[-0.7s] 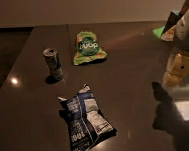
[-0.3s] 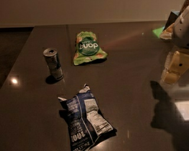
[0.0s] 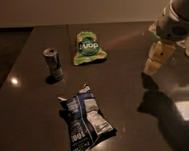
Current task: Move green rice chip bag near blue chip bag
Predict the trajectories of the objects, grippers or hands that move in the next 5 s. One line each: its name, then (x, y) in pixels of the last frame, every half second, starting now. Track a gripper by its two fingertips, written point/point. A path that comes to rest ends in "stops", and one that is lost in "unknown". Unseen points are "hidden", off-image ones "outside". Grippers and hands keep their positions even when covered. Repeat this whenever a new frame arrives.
green rice chip bag: (88, 49) (88, 49) (88, 49) (88, 49) (88, 49) (88, 49) (88, 49) (88, 49) (88, 47) (91, 46) (94, 46)
robot gripper: (148, 73)/(149, 30) (129, 61)/(137, 26) (115, 56)/(125, 26) (103, 53)/(114, 27) (91, 53)/(102, 30) (84, 54)/(95, 32) (80, 55)/(91, 34) (80, 54)/(89, 37) (83, 53)/(86, 44) (87, 52)/(89, 45) (90, 53)/(92, 46)

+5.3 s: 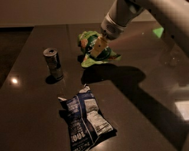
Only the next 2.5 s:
green rice chip bag: (97, 50) (102, 58) (107, 68) (110, 74) (110, 76) (113, 83)
robot gripper: (93, 56)/(95, 49) (99, 65)/(100, 57) (104, 75)/(105, 67) (107, 81)/(108, 73) (108, 83)/(109, 75) (106, 86)/(112, 66)

